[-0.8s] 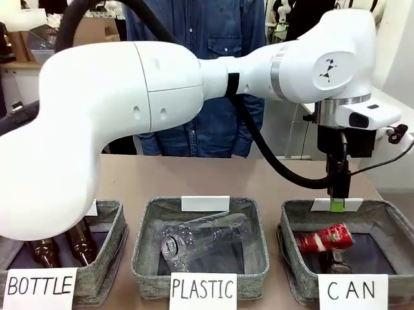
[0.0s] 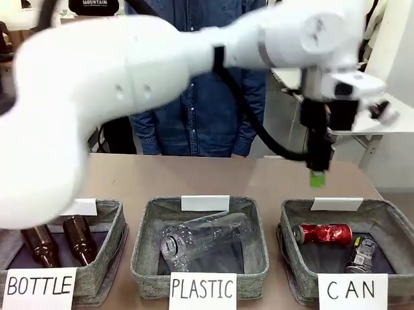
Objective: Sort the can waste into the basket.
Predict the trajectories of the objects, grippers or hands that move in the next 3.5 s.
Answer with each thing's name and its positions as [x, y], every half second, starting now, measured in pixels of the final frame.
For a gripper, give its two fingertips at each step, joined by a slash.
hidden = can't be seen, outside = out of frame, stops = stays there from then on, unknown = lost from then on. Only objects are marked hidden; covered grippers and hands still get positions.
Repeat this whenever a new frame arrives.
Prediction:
robot's left gripper: [320, 191]/[318, 173] [253, 124]/[245, 114] [184, 156]/[177, 147] [115, 140]/[105, 144] [81, 97]/[83, 129] [88, 101]/[88, 132] stops
robot's right gripper: outside [399, 144]/[393, 111] [354, 134]/[344, 105] [304, 136]/[296, 105] [297, 90]/[312, 41] [294, 92]/[308, 43] stops

